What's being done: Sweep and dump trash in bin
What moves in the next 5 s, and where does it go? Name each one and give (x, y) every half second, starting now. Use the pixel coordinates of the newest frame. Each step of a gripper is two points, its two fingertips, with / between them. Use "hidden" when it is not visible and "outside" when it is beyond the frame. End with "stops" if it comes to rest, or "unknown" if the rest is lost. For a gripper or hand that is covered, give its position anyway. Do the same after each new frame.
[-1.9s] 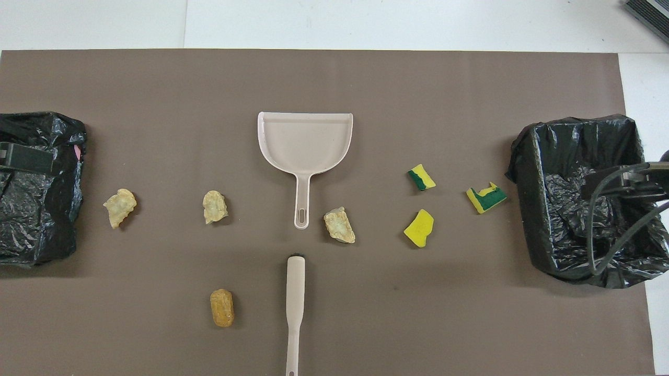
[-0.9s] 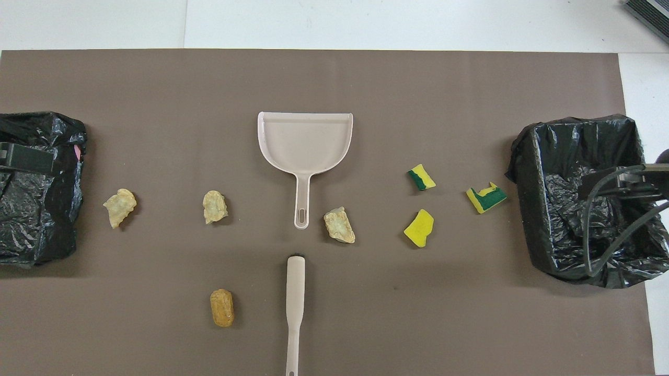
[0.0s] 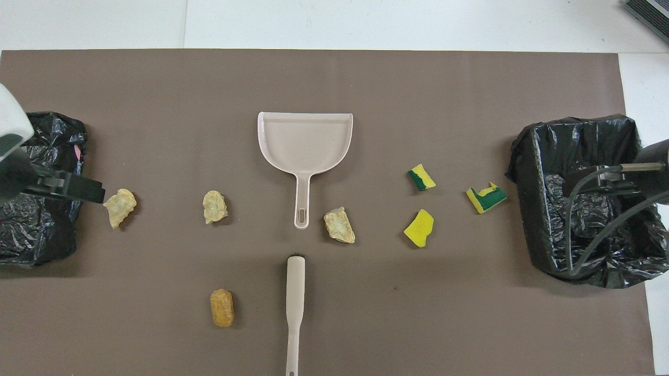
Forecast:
beige hand brush: (295, 316) (295, 316) (295, 316) (295, 316) (295, 316) (295, 316) (295, 316) (292, 319) (275, 309) (253, 293) (148, 237)
robot's left gripper: (94, 192)/(35, 185) (196, 261)/(145, 252) (262, 312)/(215, 303) (305, 342)/(262, 336) (312, 343)/(271, 339) (308, 344)/(277, 341) (310, 350)/(281, 349) (298, 354)/(286, 353) (287, 349)/(275, 349) (226, 297)/(214, 299) (135, 262)/(122, 264)
robot's right gripper: (623, 189)/(566, 189) (620, 201)/(564, 200) (599, 181)/(547, 181) (516, 151)/(469, 156) (496, 161)/(451, 166) (496, 165)/(451, 170) (496, 168)/(451, 172) (495, 169)/(451, 174) (495, 169)/(451, 174) (457, 173)/(412, 178) (360, 199)/(317, 199)

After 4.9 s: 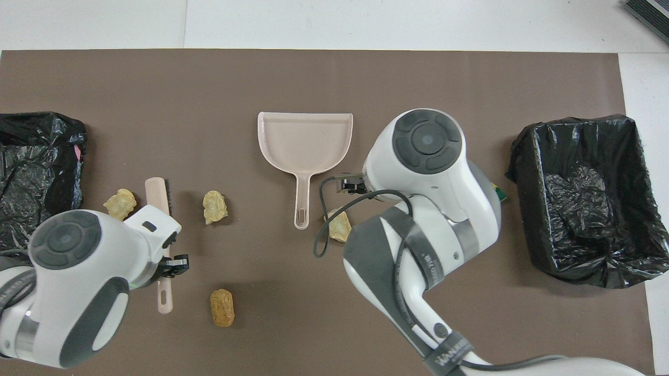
beige dustpan: (305, 157) (305, 157) (305, 157) (305, 154) (306, 149) (338, 138) (343, 174) (340, 209) (336, 214) (323, 215) (315, 212)
beige hand brush: (161, 241) (85, 215) (77, 220) (93, 228) (114, 231) (169, 249) (166, 254) (157, 251) (172, 239) (194, 239) (239, 254)
bread chunk with golden crust: (120, 208) (120, 208) (120, 208) (124, 208) (141, 210) (198, 223) (210, 226) (209, 226) (209, 226) (218, 226) (259, 237)
small pale bread chunk: (214, 207) (214, 207) (214, 207) (214, 207) (214, 207) (224, 204) (227, 204) (227, 204) (227, 204) (231, 202) (273, 204)
robot's left gripper: (149, 265)/(137, 267) (93, 245)/(80, 248) (86, 255)/(73, 257) (91, 258)/(78, 258) (135, 263)/(123, 263) (176, 277)/(165, 276) (153, 291)/(140, 291) (165, 278)/(153, 280) (176, 266)/(164, 267) (204, 268)/(193, 268) (243, 283)/(233, 282)
robot's right gripper: (373, 194)/(330, 194) (324, 194)/(285, 194) (315, 206)/(287, 208) (314, 206)/(301, 207) (322, 194)/(308, 196) (383, 184)/(369, 190) (397, 201)/(391, 215) (397, 196)/(397, 211) (391, 195)/(392, 210) (371, 199)/(372, 213) (368, 198)/(369, 211)

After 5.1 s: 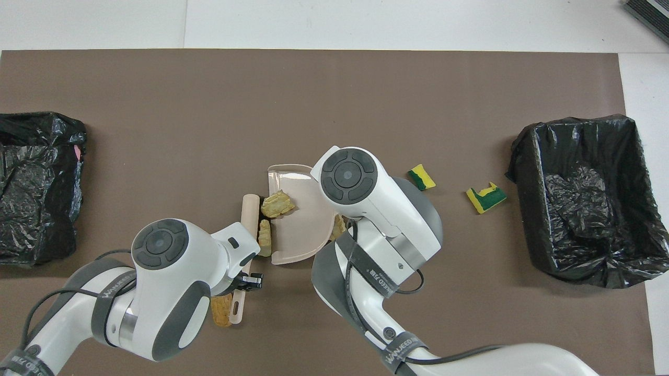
beige dustpan: (314, 212) (313, 211) (311, 208) (310, 207) (317, 210) (313, 220) (314, 223) (334, 226) (353, 223) (337, 221) (336, 223)
beige hand brush: (245, 256) (242, 270) (230, 302) (221, 324) (200, 340) (235, 294) (253, 251) (241, 277) (237, 305) (263, 284) (268, 276)
bread chunk with golden crust: (264, 238) (272, 236) (281, 233) (286, 232) (296, 236) (295, 248) (296, 251) (315, 255) (333, 252) (317, 249) (316, 252)
small pale bread chunk: (278, 205) (279, 202) (281, 196) (282, 192) (289, 197) (288, 210) (287, 213) (305, 217) (321, 213) (306, 211) (303, 214)
oblong brown nugget: (222, 307) (222, 307) hidden hidden hidden (256, 278) hidden (262, 267) (261, 279) (274, 259) (278, 252)
angular pale bread chunk: (337, 226) (336, 225) (334, 225) (333, 225) (342, 225) (344, 232) (344, 234) (357, 232) hidden (363, 229) (363, 230)
robot's left gripper: (248, 284)/(238, 283) (276, 287)/(265, 288) (257, 320)/(245, 325) (227, 357)/(215, 365) (251, 362)/(241, 371) (266, 299)/(258, 308) (278, 267)/(270, 275) (267, 294)/(258, 302) (262, 319)/(252, 327) (286, 302)/(277, 309) (290, 295)/(281, 301)
robot's right gripper: (367, 197)/(368, 211) (365, 193)/(366, 207) (364, 191)/(366, 205) (369, 187)/(371, 201) (369, 199)/(372, 212) (369, 199)/(372, 212) (369, 201)/(372, 214) (389, 202)/(393, 216) (408, 199)/(411, 213) (390, 196)/(393, 209) (389, 199)/(393, 212)

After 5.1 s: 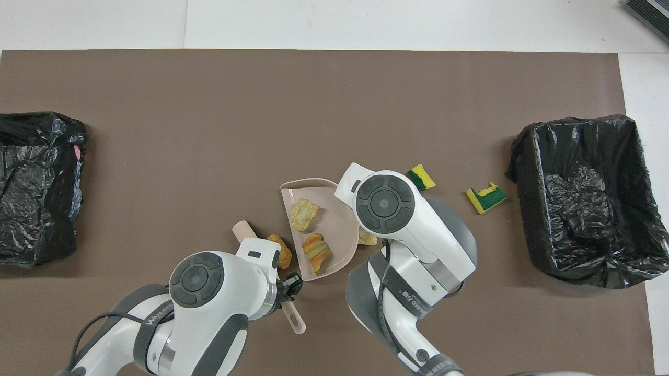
beige dustpan: (337, 223) (321, 229) (319, 226) (318, 214) (316, 203) (336, 183) (386, 170) (457, 174) (557, 190) (632, 202) (654, 200)
beige hand brush: (269, 276) (292, 277) (301, 273) (283, 287) (267, 311) (275, 340) (291, 348) stops
bread chunk with golden crust: (316, 253) (321, 258) (325, 252) (313, 244) (307, 233) (321, 216) (370, 206) (442, 211) (541, 226) (617, 235) (630, 230)
small pale bread chunk: (303, 214) (301, 209) (298, 201) (297, 190) (298, 174) (318, 152) (367, 138) (434, 141) (527, 158) (608, 170) (624, 171)
oblong brown nugget: (278, 252) (300, 239) (306, 231) (292, 223) (281, 213) (299, 192) (348, 180) (420, 185) (519, 201) (589, 210) (574, 209)
robot's left gripper: (290, 294)/(281, 301) (313, 298)/(303, 303) (322, 301)/(312, 306) (292, 316)/(280, 320) (273, 355)/(260, 357) outside outside outside (316, 366)/(282, 370) (301, 273)/(258, 275) (199, 206)/(147, 206)
robot's right gripper: (389, 199)/(392, 212) (379, 201)/(383, 214) (374, 198)/(378, 211) (376, 194)/(378, 207) (375, 189)/(376, 202) (396, 172)/(396, 185) (460, 160)/(461, 175) (544, 162)/(546, 177) (646, 177)/(650, 192) outside outside

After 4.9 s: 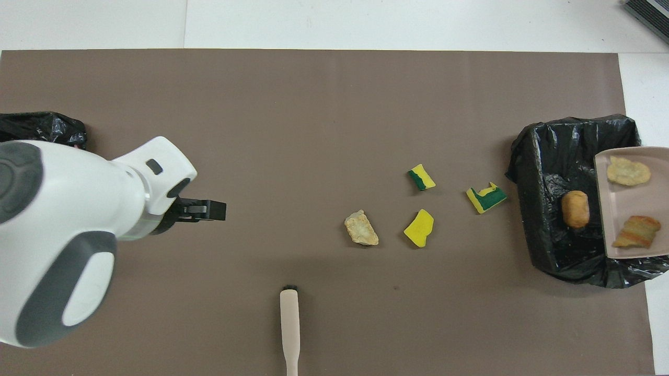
beige dustpan: (653, 202) (654, 195) (647, 191) (618, 175) (565, 133) (489, 117) (394, 135) (321, 147) (286, 159) stops
bread chunk with golden crust: (637, 232) (600, 222) (579, 222) stops
small pale bread chunk: (627, 171) (609, 167) (576, 171) hidden (592, 178) hidden (592, 178) stops
robot's left gripper: (216, 212)/(166, 212) (132, 186)/(75, 183) (78, 191)/(16, 185) (61, 192)/outside (60, 192)/outside (59, 192)/outside (51, 192)/outside (51, 192)/outside (51, 193)/outside (52, 201)/outside (75, 193)/(12, 183)
robot's right gripper: outside outside outside outside (652, 172)/(640, 186) (549, 177)/(534, 185) (420, 197)/(405, 201) (330, 204)/(316, 205) (293, 209)/(276, 209) (321, 185)/(279, 185) (408, 147)/(362, 156)

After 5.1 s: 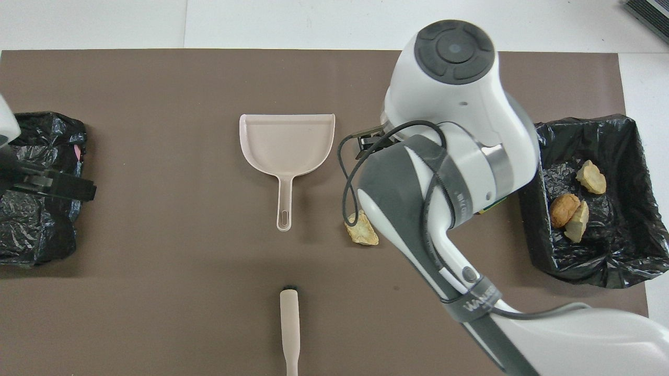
beige dustpan: (286, 159) (286, 159) (286, 159) (286, 159) (286, 159) (284, 153) (271, 146) (260, 151) (251, 167) (251, 174) (257, 179)
robot's left gripper: (88, 191)/(26, 180) (222, 201)/(174, 191) (286, 196)/(244, 192) (296, 189)/(257, 188) (301, 192)/(266, 191) (286, 188)/(273, 187) (254, 179)/(242, 172) (220, 173)/(214, 161) (208, 182)/(206, 168) (203, 180)/(202, 167) (210, 186)/(210, 173)
robot's right gripper: (418, 143)/(372, 153) (524, 111)/(474, 121) (632, 103)/(575, 107) outside/(627, 145) outside/(628, 180) outside/(620, 180) outside/(620, 180) outside/(620, 180) outside/(617, 180) (590, 215)/(538, 221) (464, 278)/(416, 284)

